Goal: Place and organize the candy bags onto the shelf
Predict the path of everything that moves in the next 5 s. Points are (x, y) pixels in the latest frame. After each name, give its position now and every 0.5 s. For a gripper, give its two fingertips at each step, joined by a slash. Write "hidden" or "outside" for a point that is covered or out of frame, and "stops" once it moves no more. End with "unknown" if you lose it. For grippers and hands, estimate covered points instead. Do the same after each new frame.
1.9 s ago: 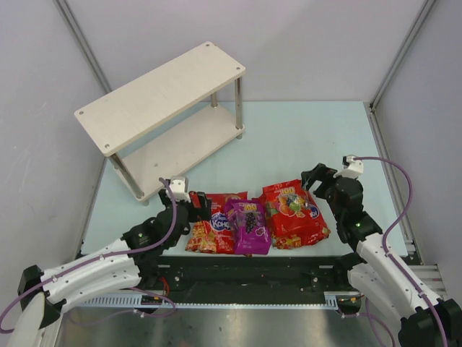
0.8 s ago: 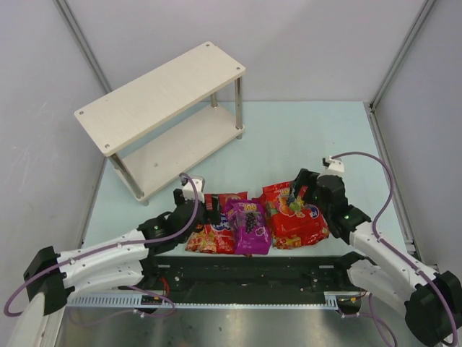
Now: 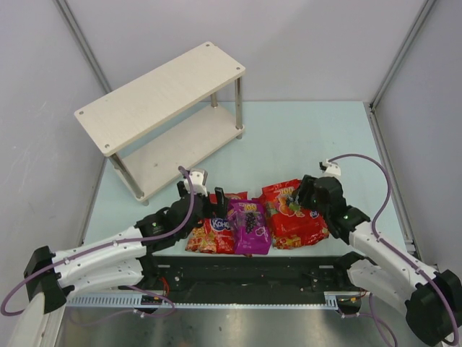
red fruit candy bag: (289, 208) (288, 208) (285, 206) (285, 200) (281, 149) (216, 100) (162, 83) (146, 87) (144, 91) (147, 93) (146, 96)
robot's left gripper: (204, 193)/(228, 198) (203, 194)/(227, 199) (203, 196)/(226, 200) (202, 197)/(225, 201) (197, 200)/(220, 202) (190, 204)/(213, 205) (190, 204)/(212, 206) (187, 206)/(209, 207) stops
robot's right gripper: (293, 193)/(306, 195) (295, 195)/(299, 196) (290, 198)/(296, 199) (292, 191)/(292, 191) (285, 144)/(285, 144) (228, 70)/(228, 70) (165, 70)/(165, 70) (149, 82)/(149, 82) (146, 76)/(146, 76) (152, 77)/(152, 77) (150, 81)/(154, 79)

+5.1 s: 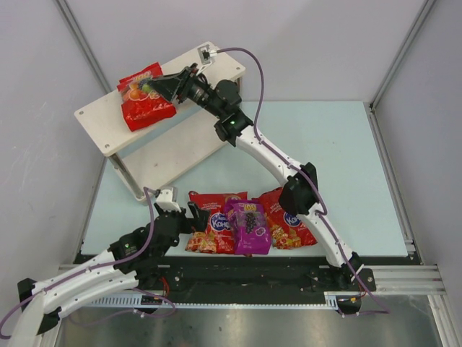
purple grape candy bag: (249, 226) (249, 226) (249, 226) (249, 226) (250, 227) (250, 206) (249, 146) (251, 54) (201, 50) (199, 71) (187, 69)
robot's left gripper: (187, 210)/(209, 210) (187, 210)/(209, 210) (194, 208)/(216, 211) (228, 216)/(251, 222) (242, 231)/(249, 232) (243, 224)/(243, 224) (248, 159)/(248, 159) (247, 62)/(247, 62) (197, 53)/(197, 53) (190, 73)/(190, 73) (173, 69)/(186, 65)
robot's right gripper: (148, 82)/(156, 79) (182, 64)/(194, 61) (246, 116)/(266, 113) (281, 162)/(303, 165) (290, 163)/(311, 167) (295, 163)/(317, 167) (296, 162)/(318, 166) (295, 164)/(316, 169) (293, 164)/(314, 169) stops

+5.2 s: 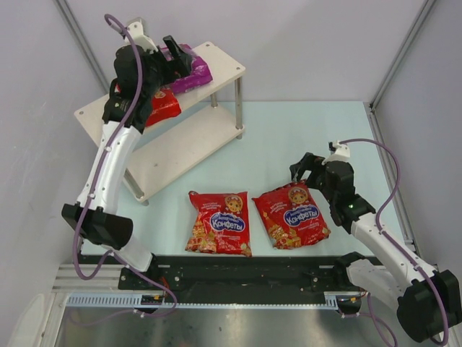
red fruit candy bag: (150, 98) (150, 98) (150, 98) (149, 97) (148, 97) (146, 93) (143, 93) stops
robot's left gripper: (165, 65)/(190, 56) (146, 54)/(174, 46) (139, 94)/(163, 87) (136, 98)/(153, 93) (133, 95)/(146, 89) (131, 94)/(142, 87) (106, 86)/(131, 68) (163, 29)/(183, 24) (178, 58)/(195, 55) (175, 56)/(200, 49) (159, 55)/(187, 49)

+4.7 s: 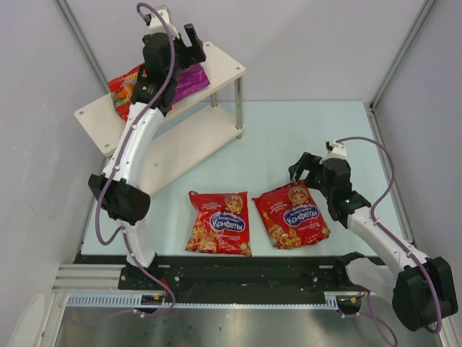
robot's left gripper: (174, 49)/(201, 43) (122, 85)/(152, 75) (117, 136)/(142, 123) (128, 133)/(152, 122) (138, 127)/(161, 118) (145, 121)/(168, 113) (154, 115)/(176, 108) (161, 107)/(182, 102) (170, 98)/(190, 94) (183, 102)/(203, 102) (227, 188)/(246, 194)
robot's right gripper: (291, 168)/(312, 173) (290, 168)/(311, 173) (288, 169)/(309, 173) (288, 169)/(309, 173) (289, 169)/(309, 173) (289, 169)/(310, 174) (289, 170)/(310, 174) (289, 170)/(310, 174) (290, 170)/(311, 174) (290, 170)/(311, 174) (303, 188)/(324, 198)

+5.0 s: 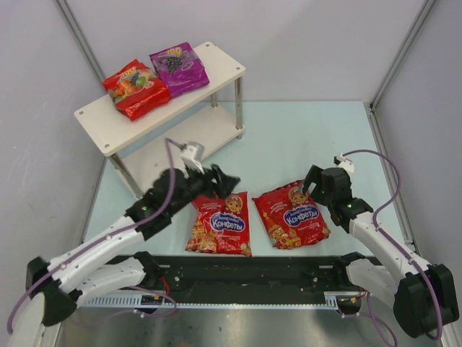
red candy bag with blue logo: (292, 215) (292, 215) (292, 215) (291, 215) (290, 214) (277, 198) (252, 178) (223, 157) (210, 144) (202, 132) (200, 128)
robot's left gripper: (220, 172)/(239, 178) (249, 225)/(271, 231) (262, 238)/(285, 238) (263, 236)/(285, 233) (276, 228)/(280, 228) (277, 218)/(277, 218) (245, 185)/(245, 185) (214, 165)/(214, 165) (203, 153)/(203, 153) (197, 141)/(197, 141) (193, 137)/(193, 137)
robot's right gripper: (301, 185)/(323, 194) (306, 201)/(326, 212) (307, 205)/(325, 215) (305, 213)/(319, 221) (310, 215)/(310, 215) (301, 201)/(301, 201) (268, 171)/(268, 171) (236, 149)/(236, 149) (224, 138)/(224, 138) (216, 124)/(216, 124) (213, 119)/(213, 119)

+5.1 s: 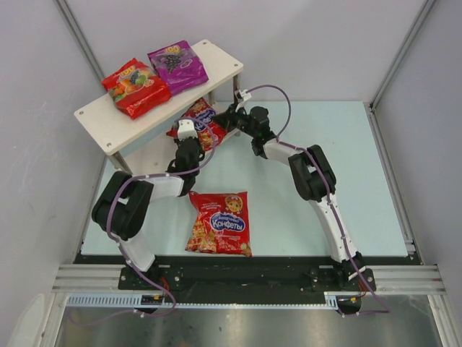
red candy bag with blue logo: (220, 223) (220, 223) (220, 223) (220, 223) (220, 223) (218, 224) (216, 225) (211, 216) (196, 184) (199, 170) (182, 157)
robot's left gripper: (192, 136)/(192, 136) (175, 140)/(198, 136) (186, 161)/(210, 157) (188, 207)/(211, 205) (194, 219)/(217, 219) (194, 242)/(218, 244) (196, 246)/(212, 245) (208, 239)/(208, 239) (195, 209)/(195, 209) (212, 192)/(212, 192) (186, 167)/(186, 167)
robot's right gripper: (212, 118)/(212, 118) (219, 127)/(227, 123) (241, 142)/(254, 141) (239, 211)/(257, 209) (233, 235)/(250, 235) (230, 235)/(244, 237) (236, 237)/(239, 237) (236, 225)/(236, 225) (223, 184)/(223, 184) (224, 165)/(224, 165) (207, 146)/(207, 146)

